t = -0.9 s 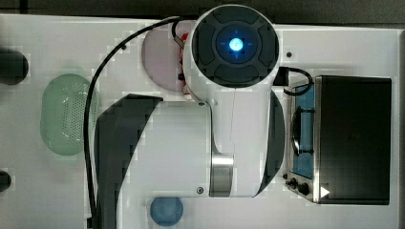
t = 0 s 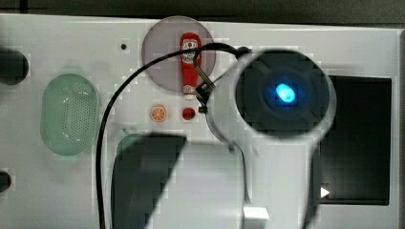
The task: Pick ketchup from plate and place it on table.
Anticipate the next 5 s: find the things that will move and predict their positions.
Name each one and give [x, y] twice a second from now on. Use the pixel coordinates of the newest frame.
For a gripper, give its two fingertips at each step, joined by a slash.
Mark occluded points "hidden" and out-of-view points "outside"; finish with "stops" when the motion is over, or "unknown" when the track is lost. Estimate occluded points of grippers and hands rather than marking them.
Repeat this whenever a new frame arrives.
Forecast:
red ketchup bottle: [190, 65] hidden hidden hidden hidden hidden hidden hidden [196, 65] hidden [227, 128]
gripper: [238, 135]/[208, 102] [210, 110]/[184, 87] [203, 91]/[175, 78] [205, 84]/[178, 79] [203, 71]/[178, 67] [204, 64]/[180, 62] [203, 59]/[185, 58] [199, 60]/[181, 59] [204, 58]/[182, 54] [231, 63]/[206, 57] [240, 115]/[218, 108]

